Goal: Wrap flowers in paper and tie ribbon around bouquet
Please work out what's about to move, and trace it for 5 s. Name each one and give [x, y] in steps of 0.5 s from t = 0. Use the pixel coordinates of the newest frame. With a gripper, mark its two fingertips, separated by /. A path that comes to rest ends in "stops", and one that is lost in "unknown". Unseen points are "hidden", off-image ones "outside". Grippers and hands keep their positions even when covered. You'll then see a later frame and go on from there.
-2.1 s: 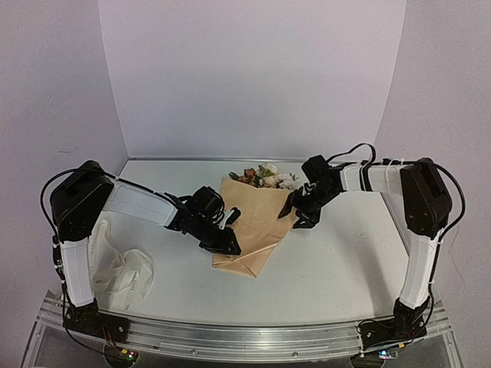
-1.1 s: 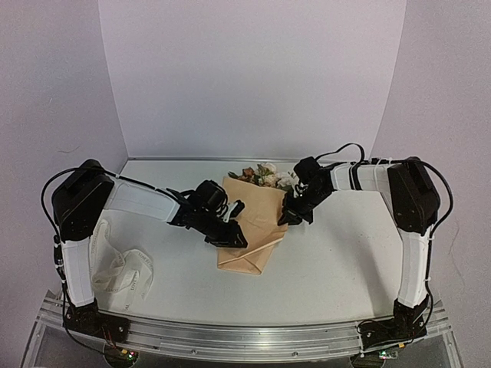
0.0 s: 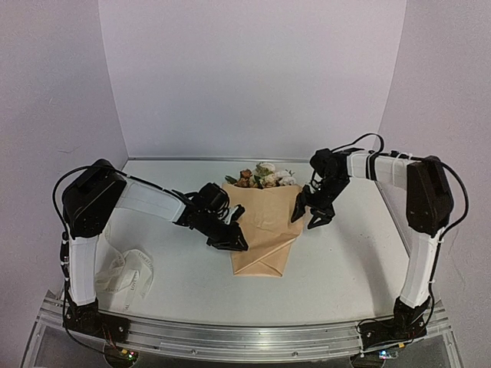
left gripper: [249, 247]/[246, 250] [249, 247]/[247, 250] [248, 247]/[246, 250] [245, 246]/[242, 249] [242, 245]/[237, 249] [240, 245]/[235, 249] [242, 239]/[237, 244] [243, 228]/[239, 233] [237, 204]/[233, 210] [234, 182]/[227, 189] [204, 204]/[193, 214]
right gripper: [292, 222]/[308, 228] [279, 232]/[290, 237] [271, 240]/[278, 243] [273, 243]/[279, 246] [274, 246]/[281, 248] [273, 248]/[280, 250] [267, 255]/[275, 256] [263, 265]/[272, 265] [263, 265]/[272, 265] [263, 264]/[272, 264] [261, 255]/[274, 255]

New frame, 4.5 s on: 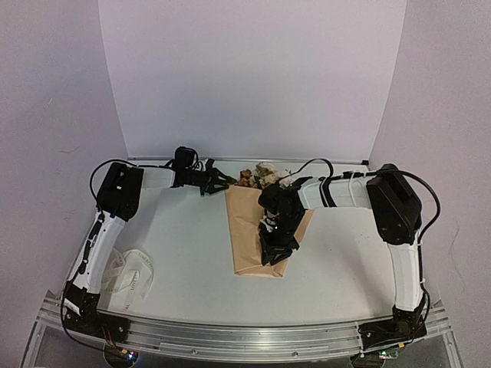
cream printed ribbon: [120, 271] [120, 271] [120, 271] [120, 271] [120, 271] [123, 269] [134, 252] [150, 244] [167, 245] [186, 246] [206, 248]
left gripper: [236, 181]/[229, 187] [206, 203]/[196, 212] [176, 225]/[162, 237] [150, 243]/[135, 257] [140, 250]/[132, 256] [145, 246]/[141, 249] [181, 218]/[179, 220] [218, 201]/[217, 204] [222, 200]/[218, 206] [203, 202]/[194, 213] [185, 204]/[171, 221]
right gripper: [263, 265]/[272, 265] [261, 255]/[274, 256] [260, 246]/[276, 248] [260, 240]/[279, 241] [265, 242]/[284, 243] [271, 245]/[288, 245] [264, 230]/[280, 234] [241, 220]/[257, 229] [252, 215]/[266, 225] [287, 205]/[297, 215] [322, 196]/[328, 205]

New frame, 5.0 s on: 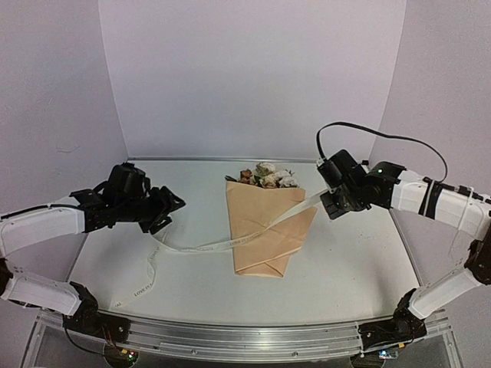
cream printed ribbon: [206, 248] [216, 251] [229, 252] [242, 249] [244, 249] [244, 262] [243, 274] [242, 279] stops
left gripper: [185, 204]/[171, 221] [172, 234]/[160, 245] [157, 247]/[149, 254] [134, 217]/[130, 221] [108, 201]/[104, 206] [106, 214]/[99, 223] [104, 227]/[93, 241] [129, 210]/[123, 222] [177, 205]/[169, 214] [219, 224]/[205, 232] [238, 227]/[228, 235]
right gripper: [322, 196]/[328, 205] [340, 196]/[344, 205] [358, 196]/[362, 204] [379, 199]/[383, 205] [400, 210]/[405, 216] [400, 229]/[413, 231] [401, 248]/[420, 245] [370, 251]/[394, 251] [321, 242]/[344, 251] [291, 232]/[310, 246] [286, 229]/[302, 239]

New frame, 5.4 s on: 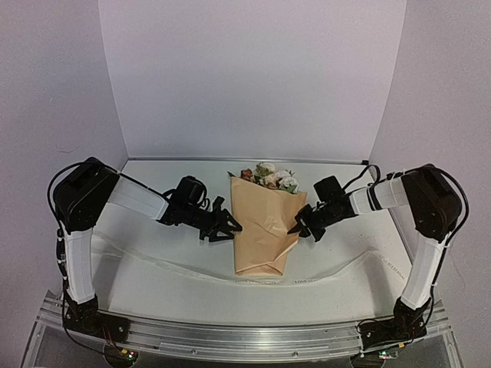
flower bouquet in tan paper: [265, 219] [265, 222] [261, 226] [258, 245] [261, 250] stops
left gripper: [242, 229]/[234, 238] [241, 223]/[231, 233] [235, 222]/[224, 232] [224, 231]/[213, 242] [182, 229]/[164, 247] [135, 228]/[110, 259] [124, 225]/[103, 250] [119, 227]/[105, 242] [115, 232]/[109, 238] [116, 232]/[113, 235] [126, 220]/[123, 222]
right gripper: [288, 233]/[298, 236] [288, 228]/[297, 232] [282, 234]/[291, 236] [282, 259]/[292, 261] [286, 261]/[304, 275] [323, 262]/[348, 277] [351, 266]/[373, 280] [355, 266]/[381, 285] [356, 250]/[371, 268] [357, 248]/[362, 252] [369, 239]/[373, 242]

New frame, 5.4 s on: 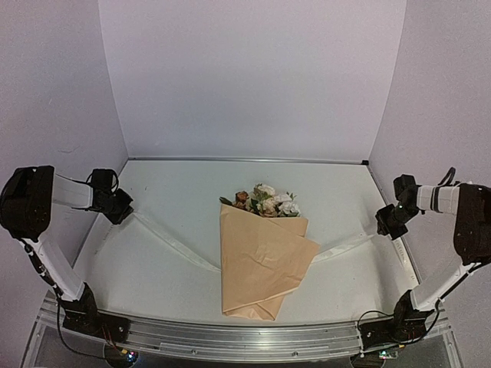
cream printed ribbon: [247, 265] [253, 258] [266, 257] [292, 252] [294, 256] [295, 257] [295, 257] [297, 253] [296, 256] [301, 266] [295, 269]
left gripper: [134, 210]/[131, 212] [139, 197]/[138, 200] [181, 179]/[180, 182] [292, 179]/[290, 182] [314, 224]/[312, 227] [334, 250]/[332, 253] [341, 247]/[338, 251] [348, 238]/[345, 241] [343, 235]/[345, 246] [335, 239]/[334, 257] [251, 194]/[254, 205]
right gripper: [377, 232]/[381, 234] [385, 230]/[389, 232] [375, 226]/[378, 228] [353, 227]/[356, 228] [342, 215]/[345, 216] [333, 207]/[337, 209] [332, 207]/[335, 208] [331, 206]/[335, 208] [326, 203]/[329, 205] [321, 197]/[324, 199] [283, 230]/[287, 232]

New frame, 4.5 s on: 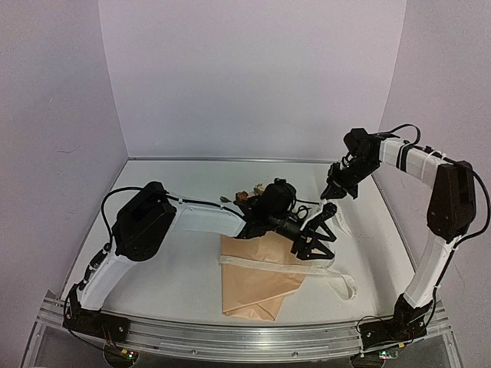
cream printed ribbon: [301, 266] [295, 269] [295, 275] [295, 275] [295, 275] [294, 273] [294, 274] [291, 273] [288, 272] stops
left gripper: [335, 239]/[334, 257] [251, 194]/[254, 205] [236, 208]/[237, 213] [229, 209]/[230, 213] [233, 228]/[232, 232] [240, 240]/[242, 253] [242, 255]/[244, 267] [241, 250]/[241, 257] [239, 241]/[239, 245] stops
right gripper: [321, 197]/[324, 199] [283, 230]/[287, 232] [287, 245]/[306, 243] [274, 253]/[296, 252] [281, 251]/[289, 251] [283, 241]/[286, 241] [282, 246]/[286, 247] [275, 249]/[278, 251] [266, 252]/[269, 254] [262, 249]/[265, 250] [258, 245]/[261, 247]

